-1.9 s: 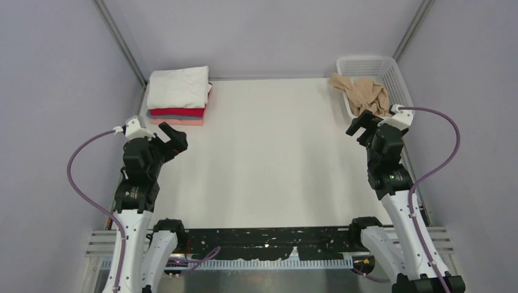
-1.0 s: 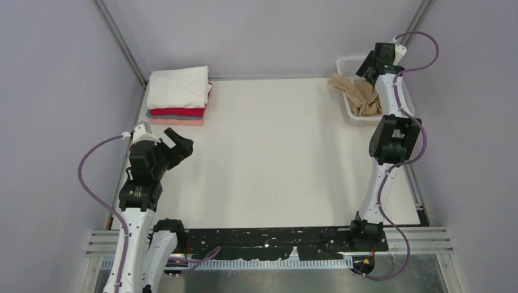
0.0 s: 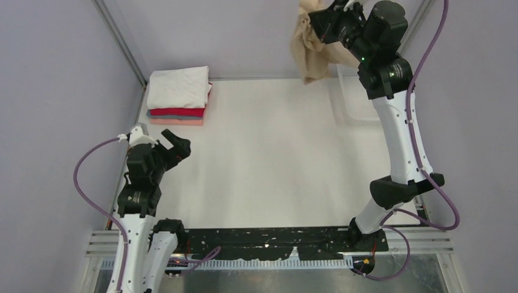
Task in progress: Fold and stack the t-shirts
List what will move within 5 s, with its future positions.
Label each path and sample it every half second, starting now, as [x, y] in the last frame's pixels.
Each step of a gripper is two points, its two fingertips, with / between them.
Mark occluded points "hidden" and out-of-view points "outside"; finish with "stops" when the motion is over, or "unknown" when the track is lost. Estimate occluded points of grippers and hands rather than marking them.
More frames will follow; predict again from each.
tan t-shirt: [317, 47] [265, 128] [269, 160] [274, 165] [276, 165] [271, 166] [267, 167] [265, 164] [261, 112] [256, 84] [271, 133]
robot's left gripper: [168, 153]/[187, 140] [163, 161]/[183, 147] [182, 173]/[200, 159] [201, 161]/[218, 147] [220, 149]/[224, 145] [213, 151]/[214, 150] [206, 151]/[206, 151] [205, 152]/[205, 151] [191, 78]/[191, 77] [176, 46]/[177, 46] [221, 177]/[221, 177]
robot's right gripper: [310, 15]/[312, 14] [284, 75]/[285, 75] [314, 160]/[336, 160] [323, 148]/[348, 151] [325, 148]/[349, 152] [327, 165]/[350, 169] [313, 161]/[333, 164] [319, 162]/[320, 162] [327, 79]/[329, 79] [339, 33]/[340, 33] [338, 140]/[339, 141]

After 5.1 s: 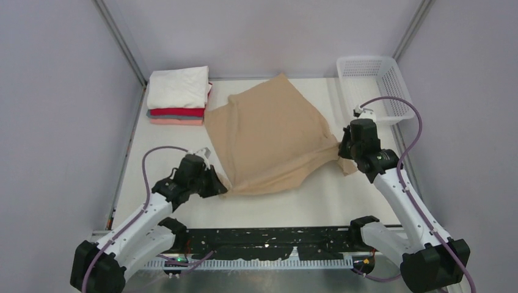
tan t-shirt: [273, 141] [279, 157] [279, 157] [267, 153] [254, 145] [250, 143] stops
robot's left gripper: [224, 189]/[225, 189] [224, 194]/[246, 195] [227, 146]/[249, 143] [225, 166]/[246, 162] [222, 179]/[243, 173] [180, 185]/[199, 170] [175, 188]/[186, 176] [184, 176]/[184, 176] stops
robot's right gripper: [341, 146]/[343, 147] [348, 160]/[373, 170] [310, 177]/[331, 184] [296, 157]/[317, 163] [276, 112]/[295, 113] [279, 138]/[301, 133] [288, 162]/[309, 158] [291, 160]/[313, 157] [268, 206]/[283, 187] [281, 215]/[281, 189] [283, 219]/[276, 195]

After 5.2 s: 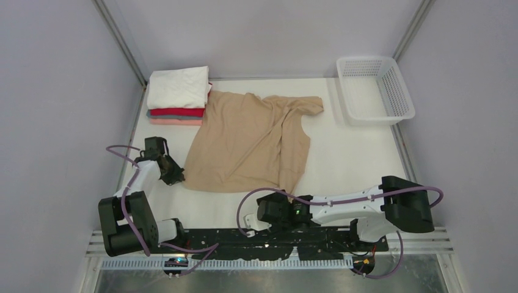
tan t-shirt: [249, 143] [249, 143] [249, 140] [248, 130] [268, 123] [278, 153] [282, 181] [268, 183] [264, 184] [262, 190] [261, 197]
robot's left gripper: [182, 179]/[182, 179] [182, 179]/[182, 179] [180, 177]/[181, 177] [177, 164]/[178, 164] [133, 100]/[133, 99] [82, 128]/[83, 128] [148, 98]/[148, 98] [187, 124]/[188, 124] [188, 123]/[188, 123] [184, 139]/[184, 139] [177, 149]/[178, 149]
robot's right gripper: [282, 219]/[275, 196] [280, 207]/[280, 205] [295, 166]/[296, 165] [322, 150]/[323, 150] [381, 77]/[383, 77] outside [360, 45]/[361, 45] [315, 101]/[316, 101] [310, 104]/[311, 104] [313, 132]/[314, 132] [329, 151]/[330, 150]

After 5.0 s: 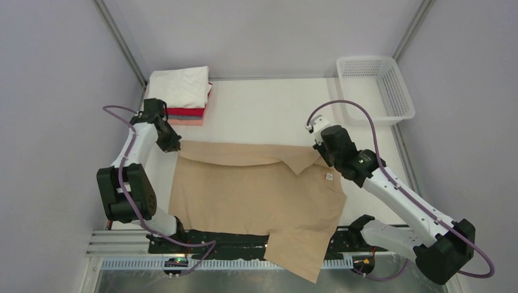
robot's left gripper: [177, 149]/[178, 149] [175, 153]/[175, 153] [162, 162]/[182, 149] [183, 164]/[202, 151] [185, 169]/[204, 156] [184, 169]/[204, 156] [184, 169]/[204, 156] [184, 169]/[204, 156] [184, 169]/[204, 157] [184, 169]/[203, 157] [189, 164]/[208, 152]
robot's right gripper: [329, 151]/[330, 150] [322, 166]/[324, 165] [308, 191]/[317, 172] [277, 186]/[293, 172] [285, 187]/[293, 180] [289, 185]/[292, 182] [288, 187]/[292, 184] [291, 185]/[291, 185] [283, 191]/[283, 191] [270, 192]/[288, 185] [300, 168]/[320, 170]

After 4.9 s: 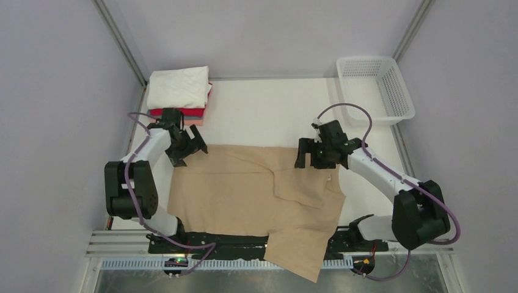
tan t-shirt: [261, 197] [266, 187] [270, 176] [270, 175] [271, 174] [272, 168] stops
robot's left gripper: [187, 164]/[206, 152] [193, 157]/[211, 145] [193, 142]/[211, 130] [194, 158]/[213, 145] [203, 164]/[220, 150] [208, 145]/[225, 131] [193, 142]/[213, 129] [177, 209]/[195, 193] [185, 198]/[191, 192] [188, 193]/[188, 193] [188, 193]/[189, 193]
robot's right gripper: [295, 166]/[315, 167] [305, 150]/[324, 155] [303, 128]/[321, 134] [314, 115]/[334, 119] [316, 121]/[337, 126] [322, 120]/[344, 124] [331, 110]/[354, 116] [313, 158]/[336, 158] [314, 162]/[338, 163] [302, 193]/[324, 187] [306, 226]/[321, 221]

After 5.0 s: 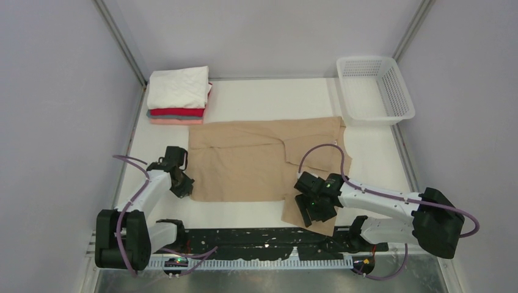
tan t-shirt: [273, 167] [273, 165] [269, 154] [267, 147] [266, 146] [266, 146] [266, 146] [266, 146] [264, 146] [262, 148] [261, 149]
robot's left gripper: [188, 193]/[189, 193] [188, 193]/[189, 192] [187, 173]/[188, 172] [189, 156]/[189, 155] [179, 160]/[194, 143] [176, 153]/[193, 136] [186, 164]/[203, 149] [196, 149]/[213, 135] [215, 153]/[232, 141] [241, 179]/[257, 166] [268, 185]/[286, 173]
robot's right gripper: [306, 225]/[322, 220] [312, 223]/[315, 222] [310, 176]/[312, 175] [310, 140]/[312, 139] [303, 126]/[310, 125] [296, 138]/[318, 138] [280, 133]/[299, 134] [283, 125]/[303, 126] [290, 154]/[309, 159] [274, 111]/[292, 115] [262, 97]/[278, 103]

